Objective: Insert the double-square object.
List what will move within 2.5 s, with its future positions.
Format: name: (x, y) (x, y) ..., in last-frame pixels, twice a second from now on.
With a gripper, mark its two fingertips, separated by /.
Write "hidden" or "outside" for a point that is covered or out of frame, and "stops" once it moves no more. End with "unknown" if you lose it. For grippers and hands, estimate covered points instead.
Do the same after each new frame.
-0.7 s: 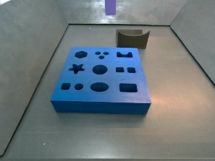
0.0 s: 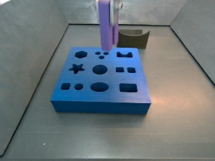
purple double-square peg: (109, 24) (117, 38) (127, 51) (128, 53) (127, 55) (125, 68)
robot gripper: (114, 25)/(100, 23) (119, 40)/(109, 35) (127, 54)/(121, 48) (126, 56)/(123, 49) (123, 57)/(124, 50) (123, 70)/(123, 64)

